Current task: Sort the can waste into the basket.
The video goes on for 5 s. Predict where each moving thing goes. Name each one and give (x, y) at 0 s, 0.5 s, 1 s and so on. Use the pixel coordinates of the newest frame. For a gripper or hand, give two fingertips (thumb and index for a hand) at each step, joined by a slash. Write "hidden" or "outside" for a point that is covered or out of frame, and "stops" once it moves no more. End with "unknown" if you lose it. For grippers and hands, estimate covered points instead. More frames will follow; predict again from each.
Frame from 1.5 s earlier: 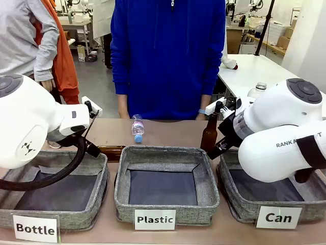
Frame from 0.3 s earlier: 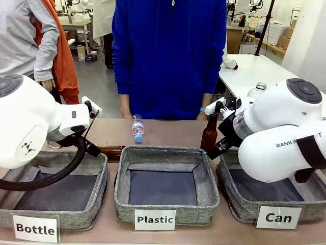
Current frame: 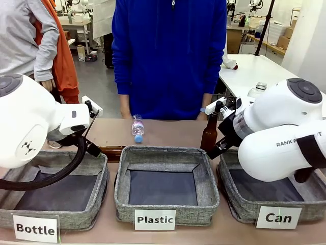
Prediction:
small plastic bottle with blue cap: (138, 128) (138, 128) (138, 128) (138, 128) (138, 128) (138, 128) (138, 128) (145, 117) (154, 119) (162, 158) (178, 198)
hand on the left: (131, 121)/(128, 128) (131, 121)/(127, 127) (130, 120)/(126, 127) (132, 119)/(127, 126) (137, 116)/(131, 125) (142, 114)/(134, 124) (146, 124)/(137, 130) (146, 117)/(144, 129) (149, 113)/(146, 134) (155, 129)/(139, 154) (158, 127)/(139, 150)
hand on the right: (197, 121)/(200, 128) (197, 121)/(200, 128) (197, 121)/(200, 128) (197, 121)/(200, 128) (197, 121)/(200, 128) (197, 121)/(200, 128) (196, 120)/(199, 128) (196, 120)/(199, 128) (196, 120)/(200, 127) (199, 120)/(203, 127) (204, 120)/(208, 127)
robot's left gripper: (99, 154)/(80, 142) (86, 118)/(66, 114) outside outside outside stops
robot's right gripper: (228, 141)/(210, 153) (257, 127)/(241, 130) outside outside outside outside outside (318, 122)/(298, 127) (315, 124)/(295, 128) (301, 133)/(287, 137) (294, 129)/(285, 135)

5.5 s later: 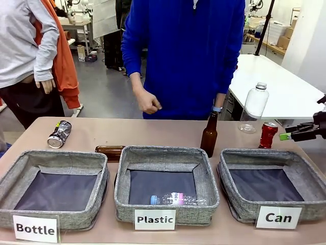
crushed red can: (267, 136) (267, 136) (267, 136) (267, 136) (268, 136) (269, 136) hidden hidden (300, 143) (290, 151) (280, 159)
brown glass bottle: (209, 136) (209, 136) (209, 136) (209, 136) (209, 136) (209, 135) (208, 134) (189, 109) (167, 95) (147, 104) (128, 113)
hand on the left: (161, 108)/(156, 111) (133, 119)/(129, 125) (128, 120)/(124, 126) (123, 120)/(119, 126) (124, 119)/(120, 126) (128, 119)/(125, 126) (133, 119)/(129, 125) (141, 118)/(136, 124) (148, 115)/(140, 122) (144, 110)/(132, 124) (140, 105)/(124, 126)
hand on the right: (208, 120)/(211, 128) (194, 120)/(197, 126) (190, 120)/(194, 126) (191, 120)/(194, 125) (191, 115)/(197, 120) (205, 104)/(210, 113) (205, 125)/(205, 129) (188, 112)/(191, 118) (175, 95)/(178, 103) (185, 103)/(186, 109) (195, 110)/(195, 115)
robot's right gripper: (287, 131)/(281, 136) (279, 132)/(273, 136) (272, 132)/(266, 136) (267, 133)/(262, 137) (261, 134)/(260, 134) (264, 133)/(262, 133) (320, 115)/(320, 115) (300, 141)/(300, 141) (272, 149)/(272, 149) (272, 150)/(272, 156) (275, 145)/(278, 160)

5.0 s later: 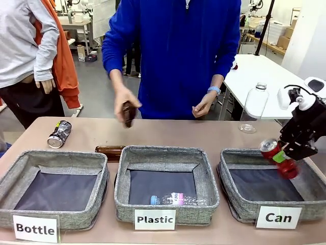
crushed red can: (280, 159) (269, 167) (258, 175) (252, 180) stops
brown glass bottle: (128, 113) (105, 140) (81, 167) (65, 184) (60, 185) (57, 186) (55, 187) (57, 187) stops
hand on the left: (140, 105)/(124, 126) (121, 117)/(104, 133) (102, 129)/(85, 141) (109, 128)/(96, 134) (133, 117)/(129, 121) (128, 120)/(124, 125) (128, 120)/(124, 126) (132, 120)/(128, 126) (139, 119)/(134, 125) (134, 111)/(128, 112) (118, 145)/(116, 161)
hand on the right: (195, 110)/(195, 115) (198, 114)/(199, 119) (200, 118)/(203, 124) (198, 120)/(201, 126) (191, 120)/(195, 126) (191, 121)/(194, 126) (193, 121)/(196, 127) (195, 121)/(198, 127) (198, 120)/(201, 127) (201, 121)/(204, 128) (202, 120)/(205, 127)
robot's left gripper: outside outside outside outside outside outside outside outside (44, 115)/(24, 125) (49, 121)/(24, 123) (53, 119)/(28, 122)
robot's right gripper: (275, 145)/(278, 160) (280, 143)/(282, 160) (289, 138)/(295, 144) (289, 120)/(297, 99) (286, 113)/(295, 88) stops

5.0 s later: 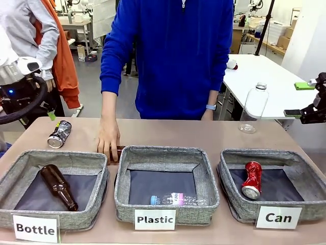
brown glass bottle: (58, 186) (58, 186) (58, 186) (58, 186) (58, 186) (58, 186) (49, 189) (46, 189) (47, 189) (49, 188) (51, 188)
brown glass bottle: (118, 154) (130, 132) (135, 106) (97, 133) (83, 179) (89, 183) (85, 184) stops
hand on the left: (118, 145)/(116, 161) (130, 125)/(127, 141) (124, 100)/(142, 115) (99, 122)/(88, 136) (94, 166)/(70, 181) (99, 173)/(76, 186) (125, 124)/(119, 128) (129, 120)/(124, 125) (121, 120)/(117, 126) (124, 120)/(120, 126) (126, 120)/(122, 127)
hand on the right: (202, 120)/(205, 127) (201, 120)/(204, 127) (199, 120)/(203, 127) (199, 120)/(203, 127) (198, 120)/(202, 126) (197, 120)/(200, 126) (192, 120)/(196, 126) (188, 120)/(191, 126) (189, 120)/(192, 126) (194, 121)/(199, 125) (216, 118)/(232, 115)
robot's left gripper: (53, 119)/(28, 122) (11, 112)/outside outside (35, 111)/(14, 121) outside outside outside (40, 123)/(20, 132) (66, 122)/(44, 126) (68, 132)/(46, 135) (70, 136)/(49, 139)

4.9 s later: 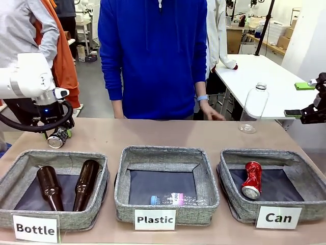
large clear plastic bottle: (254, 108) (254, 108) (233, 110) (197, 101) (184, 128) (171, 159) (161, 184) stops
crushed black and silver can: (60, 134) (60, 134) (61, 135) (61, 134) (38, 120) (17, 126) (5, 135) (50, 129) (171, 109) (213, 126) (254, 144)
hand on the left: (125, 120)/(121, 127) (130, 118)/(125, 127) (135, 118)/(131, 126) (138, 118)/(134, 126) (138, 119)/(133, 126) (138, 119)/(133, 126) (137, 119)/(133, 126) (134, 119)/(130, 126) (129, 119)/(125, 126) stops
hand on the right: (210, 121)/(225, 119) (239, 107)/(263, 97) (227, 105)/(247, 120) (210, 105)/(196, 117) (203, 127)/(188, 146) (205, 129)/(189, 148) (207, 122)/(193, 136) (202, 107)/(197, 110) (194, 120)/(198, 126) stops
robot's left gripper: (69, 136)/(48, 139) (68, 140)/(58, 141) (64, 139)/(62, 139) (68, 136)/(58, 138) (55, 121)/(45, 122) (5, 142)/outside outside (54, 138)/(47, 134) (187, 116)/(182, 107) (265, 137)/(260, 125) (275, 156)/(269, 145)
robot's right gripper: (286, 113)/(295, 88) (286, 113)/(295, 88) (286, 113)/(295, 88) (286, 113)/(295, 88) (286, 113)/(296, 88) (286, 113)/(296, 88) (286, 113)/(296, 88) (310, 111)/(317, 87) outside outside outside

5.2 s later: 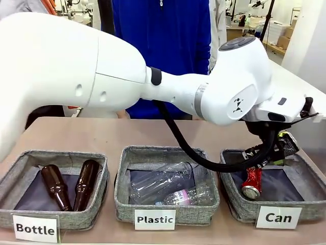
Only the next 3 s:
crushed black and silver can: (271, 151) (276, 161) (294, 192) (288, 189) (291, 191) stops
hand on the left: (128, 119)/(124, 126) (132, 119)/(128, 126) (141, 119)/(137, 126) (148, 119)/(144, 126) (149, 119)/(145, 126) (141, 119)/(136, 126) (135, 119)/(131, 126)
hand on the right: (193, 120)/(196, 127) (196, 120)/(199, 127) (203, 120)/(207, 127) (211, 121)/(214, 128) (211, 122)/(214, 128) (203, 121)/(206, 128) (200, 121)/(203, 128)
robot's left gripper: (279, 160)/(273, 150) (284, 161)/(274, 144) (283, 158)/(271, 136) (228, 122)/(213, 108) (128, 106)/(114, 106) (42, 117)/(47, 131) (41, 115)/(46, 132)
robot's right gripper: outside outside outside outside (290, 126)/(283, 107) (274, 116)/(274, 88) (274, 116)/(273, 88)

